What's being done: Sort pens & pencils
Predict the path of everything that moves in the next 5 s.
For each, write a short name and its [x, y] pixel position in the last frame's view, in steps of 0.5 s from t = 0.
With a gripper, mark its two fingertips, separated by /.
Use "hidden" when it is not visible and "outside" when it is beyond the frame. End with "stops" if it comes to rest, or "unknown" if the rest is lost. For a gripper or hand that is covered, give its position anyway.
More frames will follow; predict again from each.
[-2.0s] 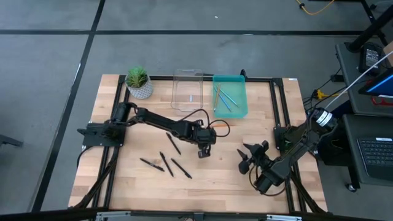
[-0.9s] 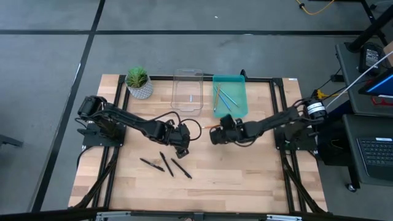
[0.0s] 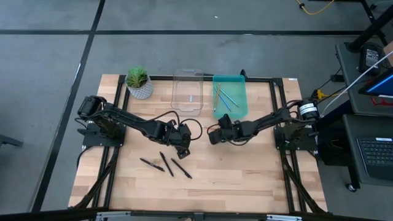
orange pencil: [219, 128] [218, 139] [217, 148] [213, 155] stops
robot's left gripper: [185, 138]/[186, 141] [185, 139]/[187, 141] [185, 139]/[186, 142] [185, 140]/[186, 143] [185, 141]/[186, 144] [187, 142]/[188, 145] [187, 142]/[188, 145] [189, 142]/[190, 145] [190, 142]/[191, 145] [192, 144]/[193, 147] [197, 152]/[198, 158]
robot's right gripper: [215, 132]/[220, 129] [219, 149]/[223, 143] [225, 161]/[225, 155] [225, 160]/[225, 158] [225, 158]/[225, 158] [226, 158]/[226, 158] [229, 151]/[229, 151] [227, 151]/[227, 151] stops

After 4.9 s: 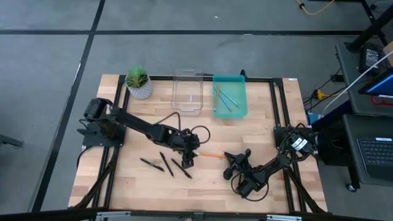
orange pencil: [213, 155] [213, 155] [213, 155] [212, 154] [214, 142] [222, 109] [231, 91] [231, 96] [229, 99] stops
robot's left gripper: [196, 150]/[197, 156] [200, 151]/[200, 158] [200, 151]/[201, 156] [200, 154]/[200, 155] [200, 152]/[200, 153] [216, 118]/[217, 119] [220, 101]/[220, 101] [220, 100]/[221, 100] [222, 99]/[226, 102] [214, 108]/[217, 112] [183, 117]/[186, 122]
robot's right gripper: [225, 153]/[225, 153] [225, 153]/[225, 153] [225, 153]/[225, 153] [225, 153]/[225, 153] [232, 153]/[235, 150] [244, 153]/[247, 148] [248, 150]/[250, 144] [248, 150]/[250, 144] [248, 151]/[250, 145] [247, 153]/[249, 147] [238, 151]/[241, 146]

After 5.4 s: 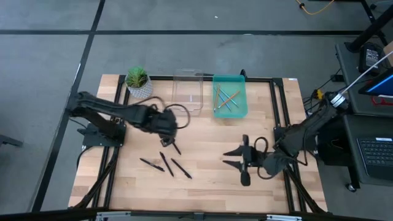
black pen: [174, 143] [174, 143] [174, 143] [174, 143] [174, 143] [174, 143] hidden hidden hidden hidden [187, 92]
robot's left gripper: [165, 123]/[168, 128] [170, 138]/[171, 143] [169, 141]/[170, 147] [172, 142]/[173, 147] [175, 141]/[175, 146] [175, 143]/[174, 148] [175, 142]/[176, 146] [175, 143]/[176, 143] [180, 136]/[180, 136] [195, 96]/[195, 96] [189, 90]/[190, 90]
robot's right gripper: [223, 161]/[223, 155] [200, 170]/[200, 164] [188, 162]/[189, 157] [196, 163]/[197, 158] [220, 151]/[222, 145] [239, 150]/[242, 145] [247, 151]/[250, 146] stops

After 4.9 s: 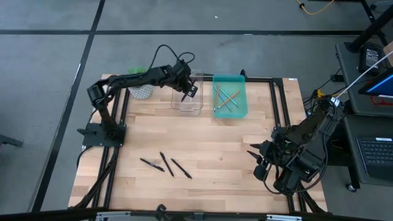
robot's left gripper: [190, 89]/[190, 90] [190, 89]/[190, 89] [189, 89]/[192, 90] [193, 106]/[194, 108] [183, 133]/[183, 137] [180, 151]/[180, 155] [183, 156]/[183, 162] [185, 164]/[184, 171] [183, 166]/[182, 172] [182, 167]/[181, 169] [183, 167]/[183, 168]

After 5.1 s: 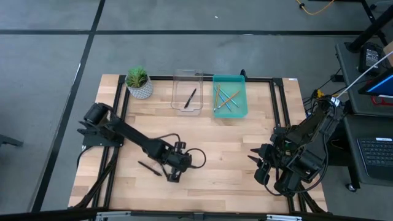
black pen: [184, 164] [190, 126] [192, 95] [192, 93] [192, 97] [191, 103] stops
robot's left gripper: [185, 165]/[185, 166] [190, 122]/[191, 122] [190, 91]/[191, 92] [191, 92]/[191, 93] [191, 91]/[193, 93] [194, 97]/[196, 100] [182, 118]/[183, 122] [168, 138]/[170, 142] [165, 147]/[169, 150] [159, 162]/[163, 163] [157, 166]/[162, 167]

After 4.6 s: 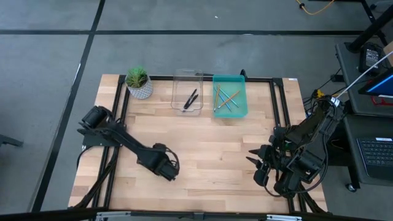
robot's left gripper: [158, 163]/[162, 164] [158, 166]/[162, 167] [158, 166]/[161, 169] [161, 164]/[161, 168] [162, 165]/[161, 168] [163, 166]/[161, 169] [163, 166]/[161, 169] [165, 166]/[163, 169] [166, 164]/[166, 165] [173, 156]/[173, 157] [187, 130]/[187, 131]

